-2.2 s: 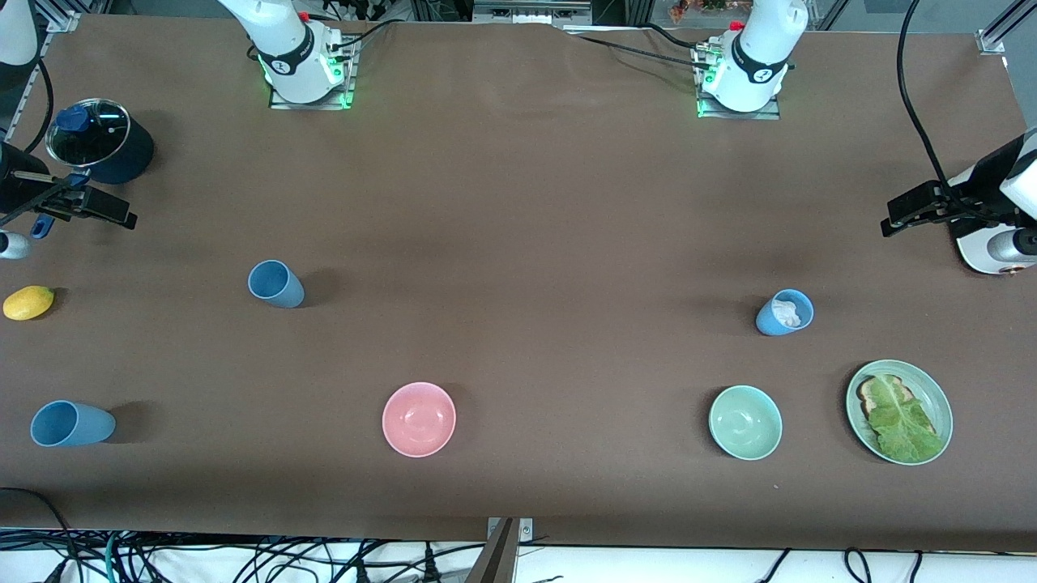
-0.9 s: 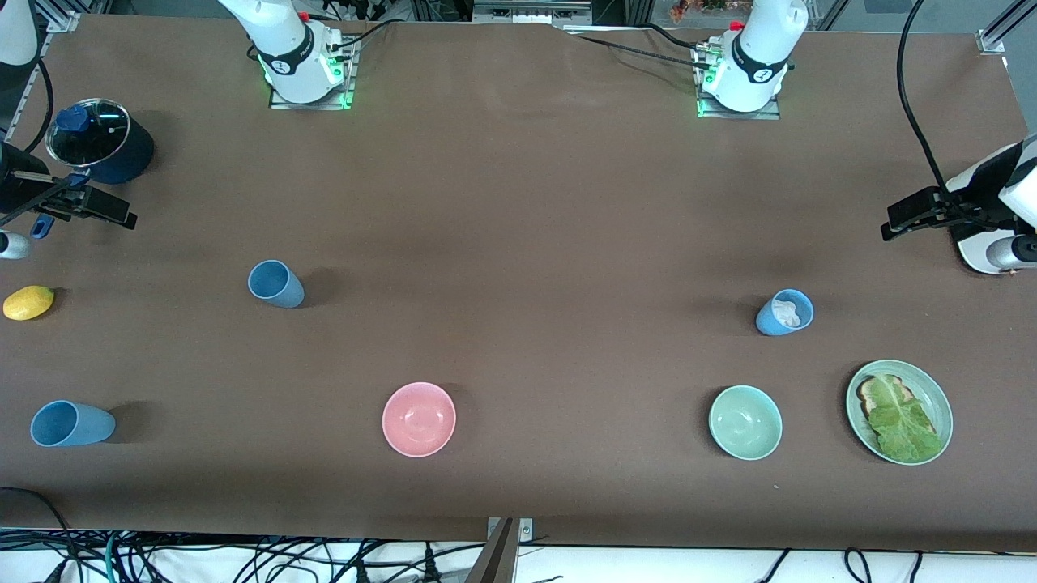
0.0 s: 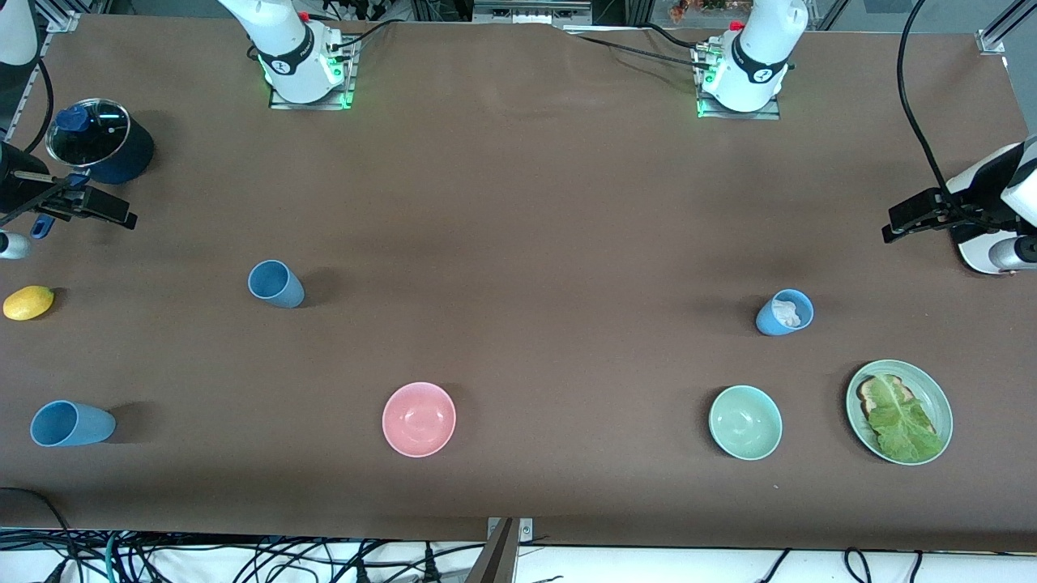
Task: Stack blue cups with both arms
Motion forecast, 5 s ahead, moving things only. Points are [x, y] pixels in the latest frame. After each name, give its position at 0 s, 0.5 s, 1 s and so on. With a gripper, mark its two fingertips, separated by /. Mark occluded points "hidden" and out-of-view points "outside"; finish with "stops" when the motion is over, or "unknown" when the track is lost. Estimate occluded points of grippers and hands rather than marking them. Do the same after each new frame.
robot's left gripper: [887, 236]/[952, 236] [887, 236]/[952, 236] [887, 235]/[952, 236] [889, 233]/[955, 234] [888, 233]/[953, 234] [883, 235]/[948, 236] [881, 236]/[946, 237] [881, 237]/[946, 238] [857, 262]/[915, 261] [823, 306]/[874, 304] [810, 314]/[859, 314]

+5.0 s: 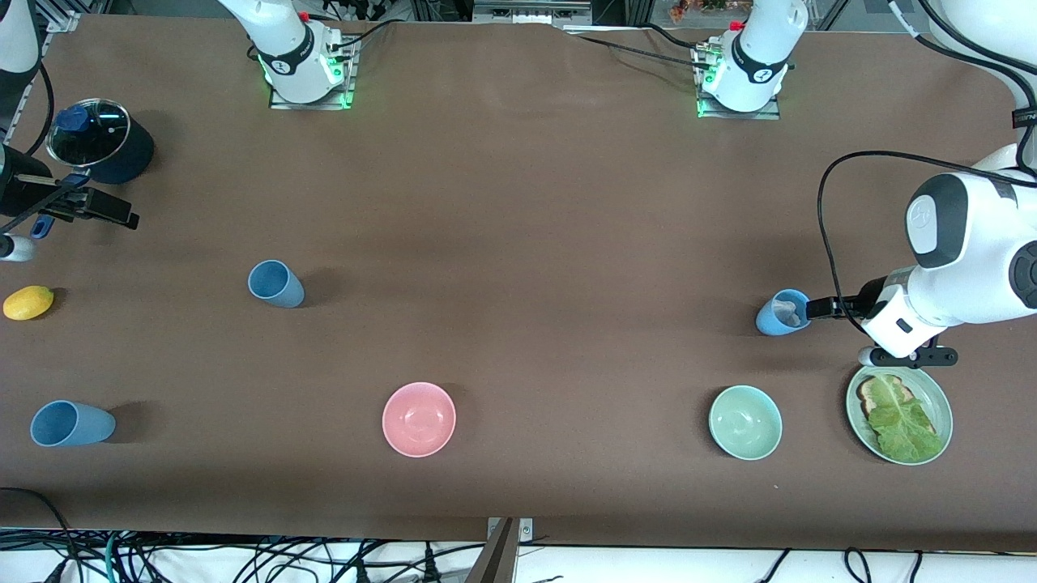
blue cup with white contents: [784, 313] [784, 313] [784, 313] [784, 313] [784, 313] [782, 311] [779, 310] [771, 310] [744, 311] [681, 303] [606, 290]
robot's left gripper: [810, 314]/[860, 314] [814, 316]/[861, 318] [801, 320]/[847, 322] [788, 318]/[833, 319] [782, 309]/[826, 311] [779, 310]/[820, 312] [791, 312]/[802, 313] [795, 312]/[797, 312] [767, 313]/[770, 313] [695, 302]/[697, 301] [615, 284]/[617, 283]
robot's right gripper: [75, 216]/[134, 223] [75, 216]/[134, 223] [76, 216]/[134, 223] [82, 220]/[139, 227] [129, 237]/[182, 242] [184, 264]/[230, 268] [217, 274]/[260, 278] [224, 285]/[266, 290] [227, 287]/[268, 292] [246, 290]/[259, 292] [252, 292]/[254, 292]

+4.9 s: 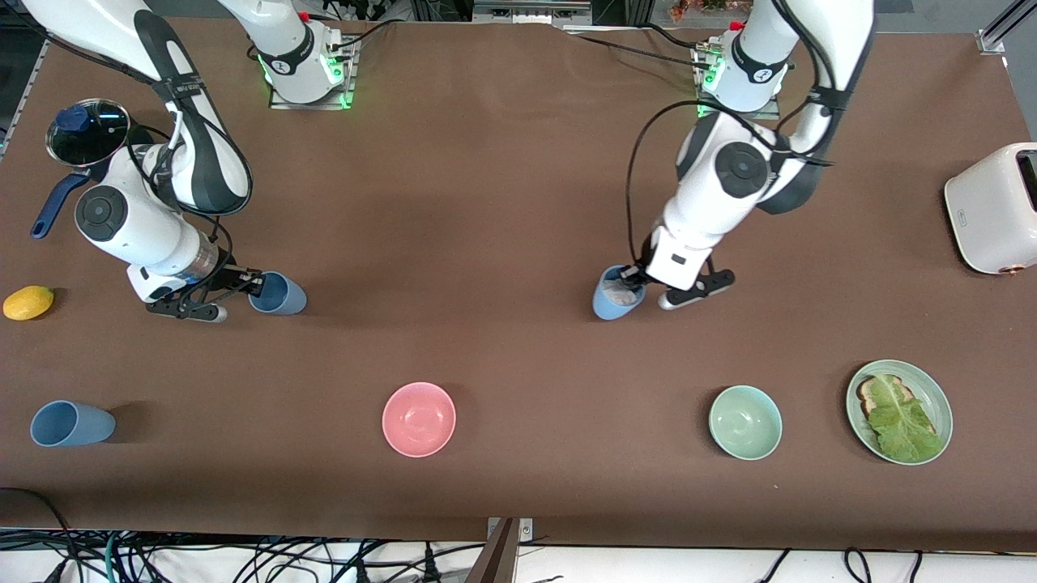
blue cup with white contents: [619, 291] [548, 283] [538, 285] [528, 284] stops
empty blue cup: [275, 293] [275, 293] [305, 288] [339, 280] [360, 274] [368, 272] [391, 264] [433, 261] [476, 255] [520, 253] [529, 258]
robot's left gripper: [632, 287]/[634, 286] [560, 275]/[562, 274] [546, 275]/[547, 274] [540, 273]/[542, 272] [537, 279]/[547, 272] [528, 284]/[552, 267] [528, 280]/[557, 261] [591, 258]/[632, 239] [726, 252]/[785, 237] [836, 251]/[902, 245] [884, 242]/[954, 243]
robot's right gripper: [254, 292]/[256, 292] [251, 291]/[253, 292] [277, 286]/[279, 287] [317, 276]/[319, 277] [337, 269]/[339, 270] [343, 267]/[346, 268] [367, 259]/[370, 260] [411, 253]/[413, 254] [454, 249]/[456, 250] [498, 244]/[501, 245] [510, 247]/[512, 248]

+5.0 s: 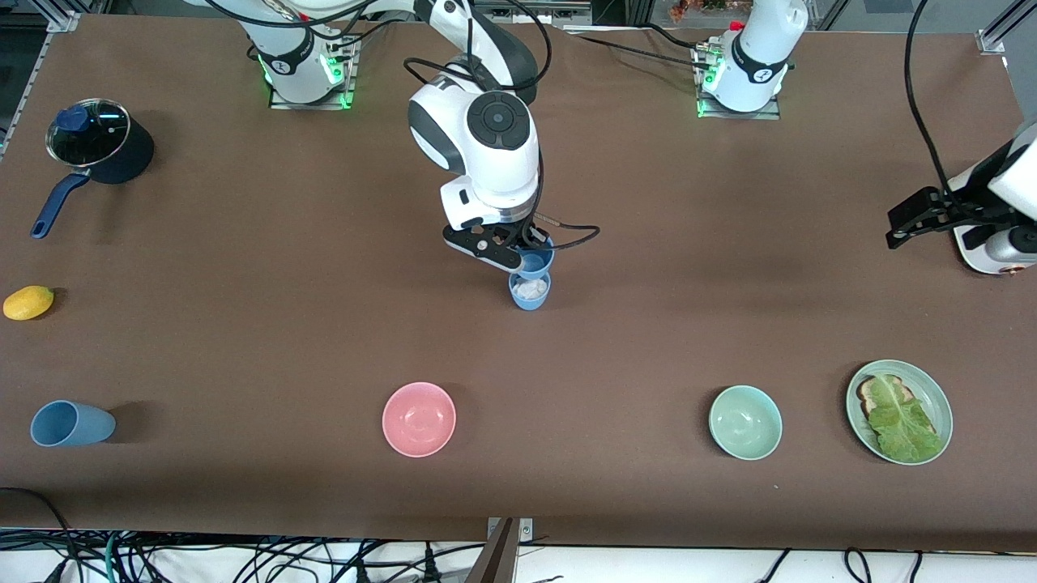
robot's left gripper: [889, 242]/[960, 243] [923, 236]/[997, 235] [921, 237]/[995, 236] [907, 243]/[979, 242] [895, 220]/[964, 219] [888, 209]/[957, 209] stops
robot's right gripper: [509, 247]/[512, 248] [507, 250]/[509, 251] [508, 253]/[510, 254] [506, 259]/[509, 260] [504, 263]/[507, 264] [491, 266]/[518, 280] [466, 265]/[511, 286] [394, 262]/[444, 279] [266, 260]/[321, 268] [149, 229]/[208, 235] [81, 180]/[145, 186]

